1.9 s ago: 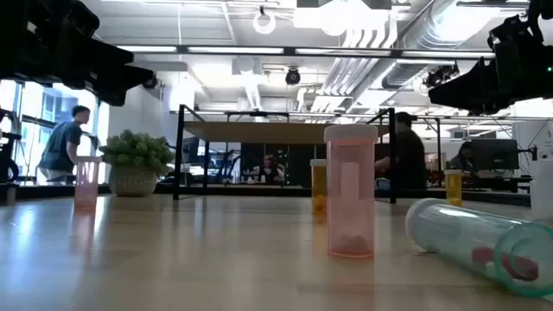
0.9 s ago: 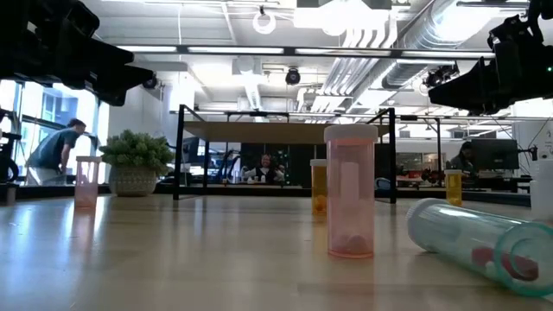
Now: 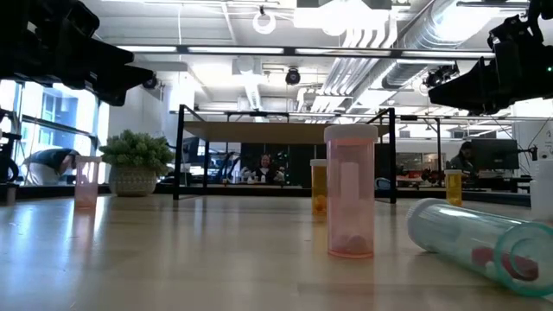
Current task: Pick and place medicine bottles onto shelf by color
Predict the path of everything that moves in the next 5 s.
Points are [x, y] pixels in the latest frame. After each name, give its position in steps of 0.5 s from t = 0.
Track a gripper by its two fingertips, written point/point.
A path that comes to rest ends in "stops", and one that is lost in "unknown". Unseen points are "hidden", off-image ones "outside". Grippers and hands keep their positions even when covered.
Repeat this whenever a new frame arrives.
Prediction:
pink pill bottle with white cap: [86, 182] [86, 182] [86, 182] [86, 182] [86, 182] [86, 182] [86, 182] [86, 182] [86, 182] [102, 170] [127, 149]
robot's left gripper: [155, 77]/[139, 63] [155, 77]/[139, 63] [156, 75]/[141, 61] [158, 69]/[145, 49] [146, 72]/[138, 49] [118, 116]/[109, 100] [107, 132]/[99, 121] [100, 161]/[93, 158] [105, 169]/[100, 169] [100, 173]/[96, 174] [107, 170]/[104, 169]

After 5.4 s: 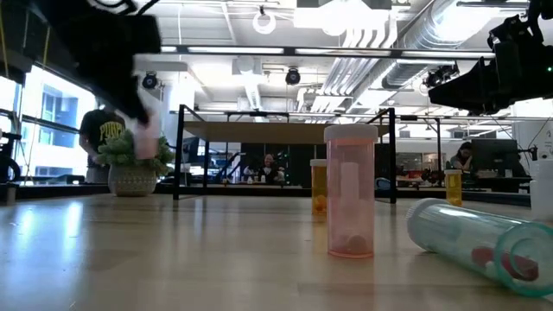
pink pill bottle with white cap: [147, 133] [176, 114] [205, 95] [223, 91] [222, 109] [221, 118] stops
robot's left gripper: [154, 126]/[154, 123] [197, 74]/[200, 72] [208, 60]/[213, 59] [221, 93]/[226, 93] [223, 110]/[227, 110] [214, 113]/[219, 113] [214, 113]/[219, 112] [213, 113]/[220, 112] [219, 103]/[227, 101] [221, 70]/[227, 67] [218, 65]/[223, 58]

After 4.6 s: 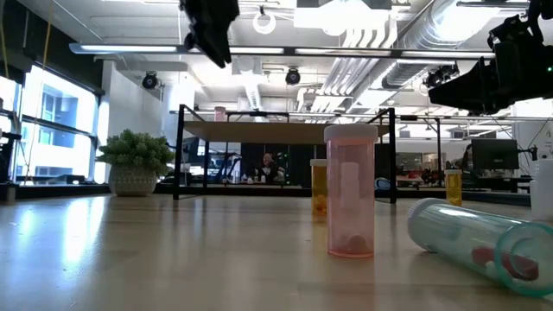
robot's left gripper: [220, 64]/[225, 61] [218, 69]/[223, 61] [213, 95]/[216, 85] [202, 109]/[203, 96] [202, 109]/[203, 98] [202, 109]/[202, 99] [214, 109]/[216, 102] [216, 112]/[218, 105] stops
robot's right gripper: [427, 95]/[429, 101] [427, 95]/[429, 101] [427, 95]/[429, 100] [429, 83]/[427, 95] [430, 55]/[426, 72] [423, 26]/[420, 44] [400, 75]/[400, 90] [371, 109]/[373, 121] [350, 134]/[353, 141] [328, 169]/[334, 169] [335, 172]/[342, 173]

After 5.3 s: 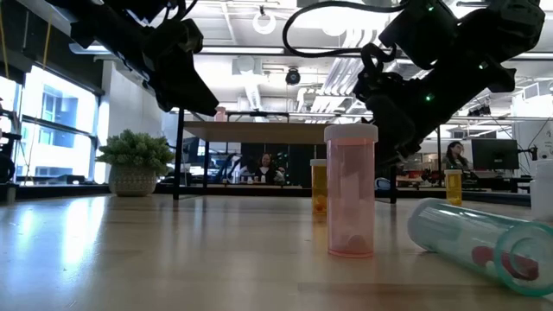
white medicine bottle: [350, 184] [348, 169] [342, 97] [358, 61] [352, 84] [347, 106] [347, 122] stops
robot's left gripper: [216, 114]/[218, 107] [216, 114]/[218, 107] [216, 114]/[217, 109] [216, 114]/[217, 109] [215, 115]/[216, 110] [215, 115]/[216, 110] [215, 115]/[217, 110] [216, 114]/[218, 109] [216, 114]/[217, 108] [204, 87]/[200, 74] [174, 59]/[162, 36]
robot's right gripper: [338, 176]/[345, 178] [337, 169]/[342, 171] [336, 69]/[340, 76] [358, 45]/[364, 48] [348, 74]/[353, 76] [341, 104]/[347, 106] [340, 117]/[346, 118] [339, 117]/[348, 119] [336, 102]/[345, 105] [330, 80]/[339, 84] [311, 56]/[319, 63]

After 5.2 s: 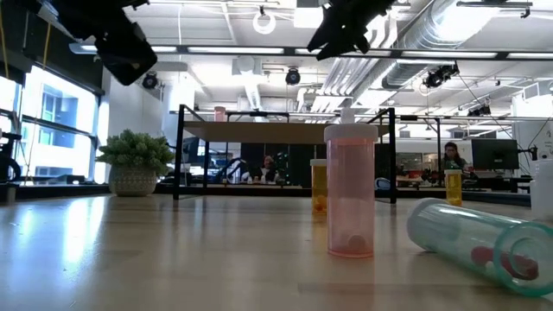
clear green pill bottle with white cap: hidden hidden hidden hidden hidden hidden hidden [99, 130] [214, 100] [257, 92] [267, 92]
robot's left gripper: [155, 64]/[139, 39] [84, 68]/[48, 34] [26, 94]/outside outside [6, 200]/outside [28, 229]/outside [29, 220]/[6, 218] [141, 167]/[134, 161] [240, 124]/[239, 118] [264, 113]/[265, 111] [272, 104]/[274, 102]
robot's right gripper: [308, 50]/[316, 59] [303, 36]/[310, 48] [301, 25]/[308, 40] [301, 25]/[308, 39] [300, 24]/[307, 39] [300, 24]/[307, 38] [300, 24]/[307, 38] [301, 9]/[303, 28] [302, 5]/[302, 25] [302, 11]/[299, 30] [286, 34]/[280, 50]

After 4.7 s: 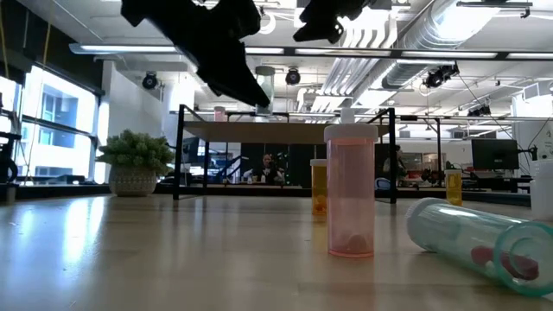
clear green pill bottle with white cap: [264, 92] [269, 92] [270, 91] [273, 88] [275, 87] [275, 87] [276, 81] [277, 65] [277, 45] [266, 74] [257, 103]
robot's left gripper: [268, 109]/[269, 107] [272, 105]/[273, 104] [271, 106]/[272, 105] [274, 103]/[275, 101] [276, 100]/[278, 98] [275, 101]/[277, 99] [268, 104]/[273, 100] [238, 97]/[242, 94] [211, 84]/[212, 79] [204, 101]/[207, 95] [206, 99]/[208, 93]
robot's right gripper: [299, 22]/[294, 40] [277, 53]/[275, 63] [267, 63]/[266, 72] [268, 72]/[268, 79] [269, 73]/[269, 78] [269, 74]/[269, 78] [271, 72]/[272, 75] [270, 58]/[273, 61] [272, 39]/[277, 41] [258, 72]/[262, 74] [252, 95]/[256, 98]

